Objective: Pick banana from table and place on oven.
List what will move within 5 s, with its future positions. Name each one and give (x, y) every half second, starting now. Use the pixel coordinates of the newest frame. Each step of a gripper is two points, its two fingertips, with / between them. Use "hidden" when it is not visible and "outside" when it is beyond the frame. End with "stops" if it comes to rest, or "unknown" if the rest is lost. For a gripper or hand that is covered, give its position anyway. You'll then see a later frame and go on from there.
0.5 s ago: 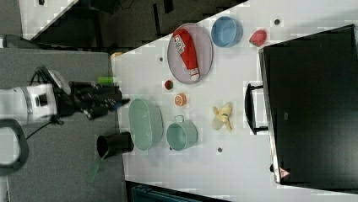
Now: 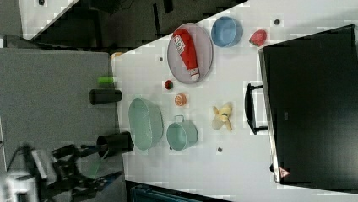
plush peeled banana: (223, 116) (223, 116) (223, 116) (223, 116) (223, 116) (222, 115) (220, 113) (189, 104) (187, 102) (202, 104) (217, 106)
black robot gripper: (107, 147)/(122, 172) (135, 134)/(150, 157) (163, 122)/(177, 142) (190, 110)/(205, 127) (208, 108)/(222, 124) (212, 111)/(224, 123) (214, 113)/(222, 121) (182, 105)/(191, 114) (179, 104)/(189, 113) (192, 105)/(203, 116) (205, 106)/(218, 118)

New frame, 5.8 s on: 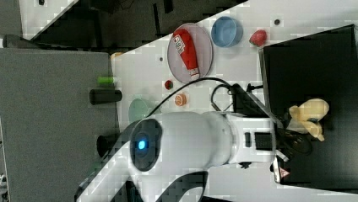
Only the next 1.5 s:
black robot gripper: (292, 120)/(307, 134) (288, 112)/(299, 133) (230, 103)/(254, 124) (189, 97)/(222, 118)

